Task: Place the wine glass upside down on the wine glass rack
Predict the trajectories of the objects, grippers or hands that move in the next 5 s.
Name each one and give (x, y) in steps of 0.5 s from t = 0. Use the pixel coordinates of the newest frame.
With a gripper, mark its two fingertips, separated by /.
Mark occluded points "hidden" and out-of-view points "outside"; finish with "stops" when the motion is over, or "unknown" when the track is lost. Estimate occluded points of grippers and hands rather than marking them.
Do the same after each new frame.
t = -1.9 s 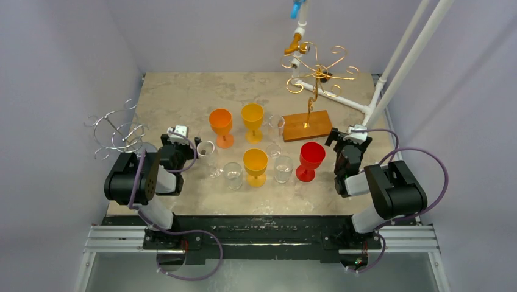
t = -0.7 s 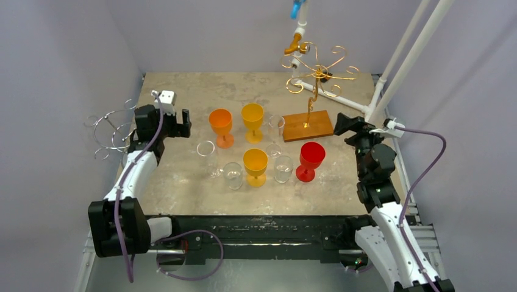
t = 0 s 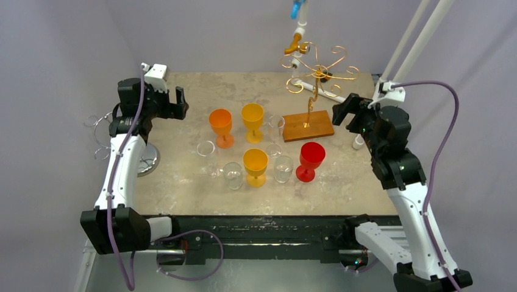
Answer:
robot's left gripper: (163, 101)/(188, 106) (168, 106)/(191, 110) (171, 108)/(193, 112) (173, 108)/(194, 113) (174, 108)/(195, 113) (175, 109)/(196, 115) (176, 112)/(197, 117) (176, 112)/(197, 118) stops
robot's right gripper: (335, 106)/(360, 111) (324, 84)/(346, 90) (327, 84)/(345, 89) (332, 88)/(339, 90) (313, 99)/(322, 100) (318, 99)/(336, 103) (259, 142)/(276, 136) (257, 126)/(273, 120) (262, 120)/(274, 115) (262, 127)/(273, 122) (267, 124)/(267, 124)

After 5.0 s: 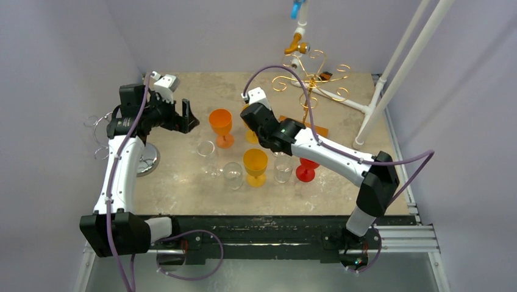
clear champagne flute: hidden (276, 129) (254, 116) (233, 113) (230, 112) (226, 108) (223, 98) (221, 108) (223, 130) (276, 120) (319, 112)
robot's left gripper: (178, 115)/(198, 122) (180, 113)/(200, 121) (193, 113)/(208, 123) (205, 118)/(215, 124) (210, 121)/(213, 123) (207, 115)/(208, 116) (189, 85)/(191, 86) (188, 84)/(190, 86) (194, 99)/(195, 102) (190, 87)/(206, 122) (194, 98)/(209, 127)
robot's right gripper: (267, 125)/(268, 124) (274, 118)/(274, 118) (248, 99)/(248, 99) (229, 98)/(230, 98) (226, 103)/(226, 102) (225, 120)/(241, 112) (230, 136)/(255, 123) (230, 132)/(258, 113) (226, 157)/(240, 142) (261, 139)/(277, 130) (305, 129)/(322, 126)

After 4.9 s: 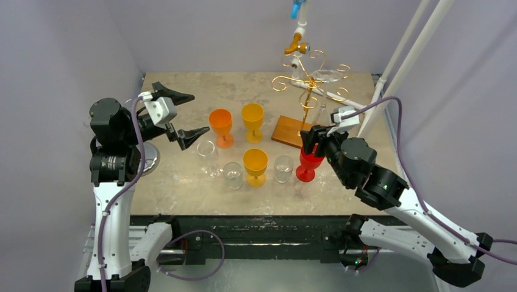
clear champagne flute: (318, 111) (325, 113) (318, 113) (311, 114) (306, 116) (311, 121) stops
robot's right gripper: (302, 130)/(319, 127) (311, 131)/(327, 129) (307, 132)/(323, 129) (302, 131)/(317, 127) (299, 134)/(314, 129) (302, 138)/(317, 132) (302, 138)/(317, 133) (301, 138)/(319, 134) (301, 130)/(323, 126) (302, 137)/(326, 133) (298, 150)/(321, 149)

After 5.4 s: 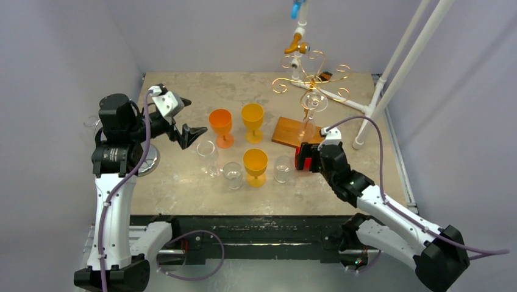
red wine glass: (306, 158) (312, 167) (319, 176) (321, 177) (323, 176) (322, 170) (322, 164) stops
robot's left gripper: (191, 102)/(207, 128) (192, 103)/(208, 129) (192, 104)/(208, 130) (196, 105)/(210, 130) (225, 94)/(238, 116) (266, 83)/(278, 109) (272, 84)/(284, 110) (266, 78)/(282, 103) (269, 79)/(286, 102) (266, 75)/(283, 95) (268, 71)/(284, 88)
robot's right gripper: (297, 156)/(320, 155) (307, 158)/(326, 166) (314, 177)/(330, 192) (318, 169)/(332, 186) (327, 151)/(344, 166) (354, 112)/(368, 124) (345, 84)/(361, 94) (345, 84)/(359, 93) (343, 89)/(351, 94) (346, 93)/(349, 95) (346, 95)/(349, 97)

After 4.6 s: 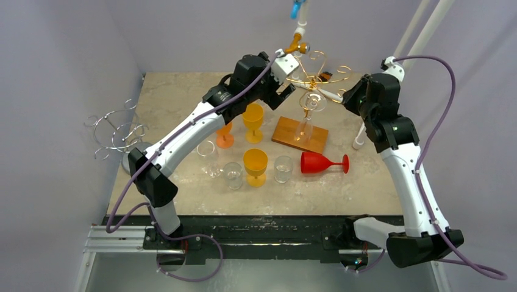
clear champagne flute: (307, 122) (302, 119) (297, 118) (289, 119) (283, 120) (280, 121) (279, 121) (280, 120) stops
red wine glass: (322, 163) (322, 163) (322, 166) (323, 173) stops
robot's left gripper: (266, 73)/(283, 93) (267, 70)/(283, 87) (263, 67)/(279, 83) (262, 66)/(278, 83) (259, 63)/(277, 80) (253, 62)/(271, 83) (251, 61)/(270, 83) (240, 49)/(262, 72) (196, 53)/(222, 73) (202, 65)/(226, 86) (201, 65)/(225, 87)
robot's right gripper: (346, 94)/(349, 95) (344, 96)/(347, 97) (334, 96)/(337, 98) (328, 103)/(332, 105) (319, 107)/(330, 113) (322, 107)/(340, 116) (321, 107)/(338, 115) (326, 100)/(346, 109) (325, 160)/(344, 172) (315, 164)/(331, 180) (314, 161)/(329, 179)

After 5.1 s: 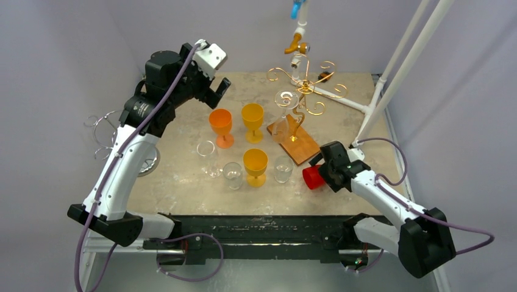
red wine glass: (324, 173) (327, 173) (331, 165) (327, 148) (299, 133) (263, 128) (250, 132) (245, 135) (240, 137) (242, 138) (246, 137)
robot's left gripper: (201, 66)/(225, 88) (204, 70)/(227, 93) (214, 80)/(231, 106) (227, 83)/(238, 116) (246, 76)/(253, 112) (232, 77)/(242, 114) (233, 88)/(239, 108) (227, 102)/(228, 104) (225, 101)/(226, 103) (226, 99)/(226, 101) (225, 96)/(228, 106)
robot's right gripper: (313, 164)/(328, 181) (318, 168)/(330, 183) (320, 158)/(335, 167) (314, 157)/(328, 152) (291, 137)/(303, 126) (257, 138)/(271, 124) (240, 146)/(255, 131) (228, 152)/(243, 137) (229, 154)/(248, 135) (233, 159)/(252, 139) (234, 158)/(250, 142)

